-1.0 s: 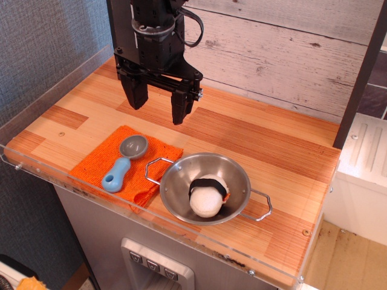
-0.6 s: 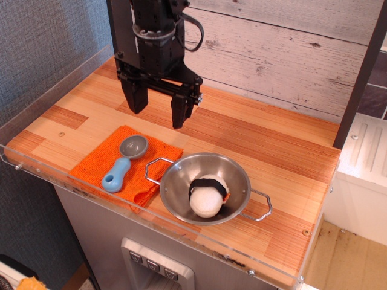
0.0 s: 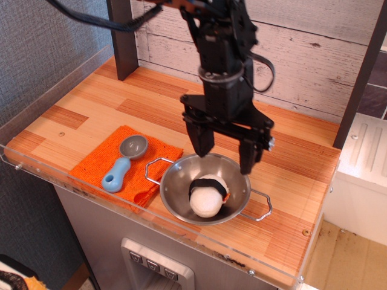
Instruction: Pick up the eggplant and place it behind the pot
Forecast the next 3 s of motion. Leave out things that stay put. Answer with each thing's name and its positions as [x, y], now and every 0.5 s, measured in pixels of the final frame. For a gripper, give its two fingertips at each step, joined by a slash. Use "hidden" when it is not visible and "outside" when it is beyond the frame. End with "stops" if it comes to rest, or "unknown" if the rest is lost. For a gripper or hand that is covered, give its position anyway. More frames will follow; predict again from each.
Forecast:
white plush sushi toy with black band: [208, 195] [203, 196] [204, 201] [234, 139] [263, 129] [271, 131] [267, 133]
black robot gripper: [203, 156]/[246, 173] [187, 188]/[229, 204] [188, 206]/[221, 217] [221, 143]/[249, 154] [250, 134]/[277, 144] [252, 132]/[285, 145] [238, 114]/[278, 130]

